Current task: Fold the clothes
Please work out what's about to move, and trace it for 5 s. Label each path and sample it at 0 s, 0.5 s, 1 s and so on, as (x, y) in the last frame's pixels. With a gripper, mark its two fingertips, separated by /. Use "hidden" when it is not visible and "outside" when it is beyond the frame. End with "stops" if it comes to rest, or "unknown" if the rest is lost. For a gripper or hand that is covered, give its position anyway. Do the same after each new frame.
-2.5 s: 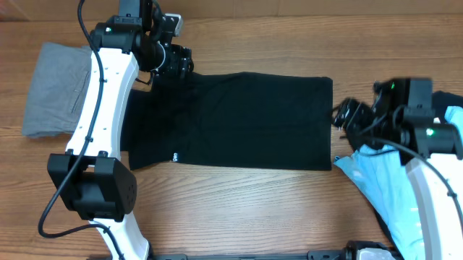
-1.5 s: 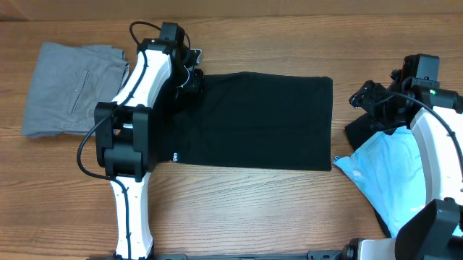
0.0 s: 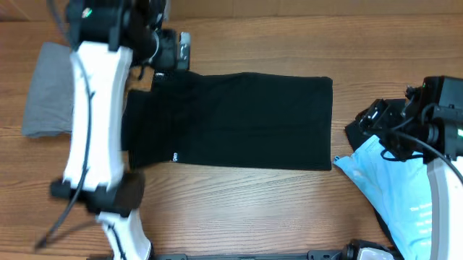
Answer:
black T-shirt: (229, 121) (229, 121) (229, 121) (229, 124) (229, 137) stops
robot's left gripper: (147, 60)/(188, 59) (134, 153)/(170, 144) (126, 177)/(156, 162) (129, 169)/(142, 162) (116, 187)/(121, 183) (115, 173)/(135, 160) (133, 176)/(138, 173) (126, 175)/(133, 171) (139, 99)/(163, 87) (193, 106)/(216, 102) (195, 103)/(210, 100)
robot's right gripper: (356, 118)/(381, 138) (341, 154)/(355, 166) (324, 164)/(334, 175) (326, 168)/(327, 169) (332, 194)/(332, 194) (334, 184)/(343, 191) (331, 165)/(344, 175) (325, 176)/(336, 185) (342, 115)/(361, 128) (341, 121)/(360, 134) (342, 119)/(361, 132)

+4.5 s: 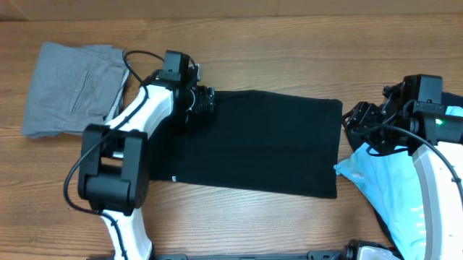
black T-shirt: (229, 139) (229, 139) (229, 139) (229, 139) (229, 139) (229, 139) (230, 139) (230, 139) (230, 141) (229, 146) (224, 151)
robot's left gripper: (193, 105)/(216, 101) (194, 102)/(210, 100) (202, 100)/(203, 99) (196, 91)/(198, 91) (194, 92)/(199, 91) (191, 98)/(200, 96) (191, 104)/(203, 102) (202, 102)/(202, 102) (195, 101)/(195, 101) (183, 109)/(183, 109) (172, 112)/(172, 112)
robot's right gripper: (341, 121)/(360, 134) (342, 119)/(361, 132) (353, 105)/(370, 116) (342, 94)/(356, 104) (334, 100)/(341, 106) (337, 108)/(337, 108) (343, 101)/(343, 101) (343, 102)/(343, 102) (349, 105)/(349, 105) (353, 108)/(353, 108) (341, 135)/(342, 135)

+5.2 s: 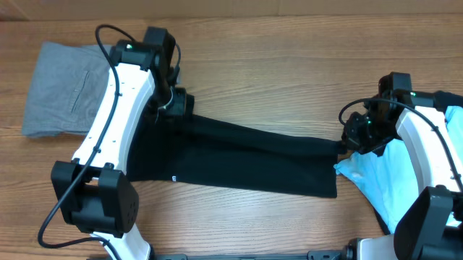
robot's left gripper: (171, 120)/(171, 120) (169, 145)/(170, 145) (152, 124)/(167, 122) (160, 130)/(172, 128) (167, 131)/(169, 131) (170, 130)/(170, 130) (163, 135)/(163, 135) (139, 161)/(146, 160) (146, 135)/(157, 132) (167, 124)/(179, 126) (134, 139)/(140, 138)
robot's right gripper: (343, 146)/(344, 146) (337, 162)/(349, 169) (332, 152)/(344, 160) (331, 150)/(343, 157) stops

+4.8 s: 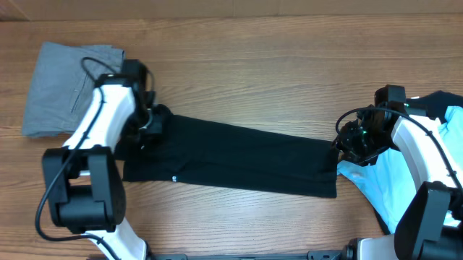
robot's left gripper: (149, 138)/(149, 137) (128, 139)/(142, 136) (144, 121)/(157, 119) (142, 124)/(142, 124) (136, 123)/(138, 122) (103, 97)/(118, 91) (106, 108)/(121, 101) stops
robot's right gripper: (329, 149)/(342, 157) (330, 149)/(344, 158) (331, 144)/(333, 146) (340, 139)/(340, 139) (338, 134)/(341, 136) (337, 153)/(347, 162) (340, 161)/(340, 161) (328, 161)/(336, 170) (328, 167)/(332, 171) (336, 177)/(345, 185) (328, 159)/(336, 166)

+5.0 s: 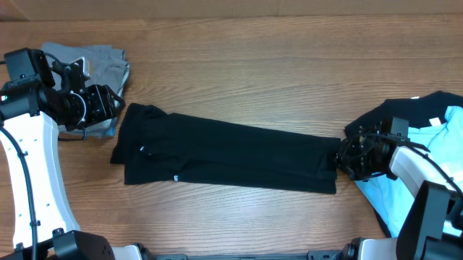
black T-shirt: (218, 153) (218, 153) (218, 153) (218, 153) (226, 152) (231, 149) (209, 148) (203, 148) stops
robot's left gripper: (106, 111)/(123, 103) (106, 111)/(123, 103) (105, 110)/(124, 102) (105, 110)/(124, 102) (105, 110)/(123, 102) (101, 113)/(120, 105) (101, 114)/(121, 106) (101, 114)/(121, 106) (100, 114)/(122, 105) (100, 115)/(122, 105) (101, 119)/(123, 109)
robot's right gripper: (328, 159)/(336, 166) (332, 174)/(339, 183) (329, 160)/(342, 172) (320, 164)/(326, 170) (334, 159)/(334, 159) (313, 143)/(314, 143) (237, 150)/(237, 150) (209, 149)/(225, 150) (253, 147)/(253, 147) (212, 134)/(212, 134) (214, 168)/(215, 168)

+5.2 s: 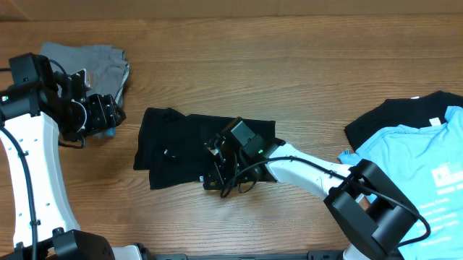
black T-shirt: (203, 148) (203, 148) (207, 147) (217, 147) (212, 149) (214, 141) (231, 147) stops
robot's left gripper: (100, 127)/(124, 116) (140, 144)/(165, 136) (153, 140)/(174, 133) (176, 142)/(177, 142) (167, 134)/(167, 134) (202, 120)/(203, 120) (235, 137)/(250, 136) (194, 119)/(216, 116) (175, 127)/(202, 123) (177, 141)/(204, 138) (181, 139)/(209, 136)
robot's right gripper: (207, 187)/(207, 187) (254, 149)/(256, 149) (258, 157)/(259, 158) (255, 161)/(256, 161) (257, 167)/(257, 167) (257, 167)/(257, 167) (259, 169)/(260, 169) (271, 168)/(276, 170) (243, 167)/(251, 167) (255, 172)/(269, 172) (238, 169)/(253, 167)

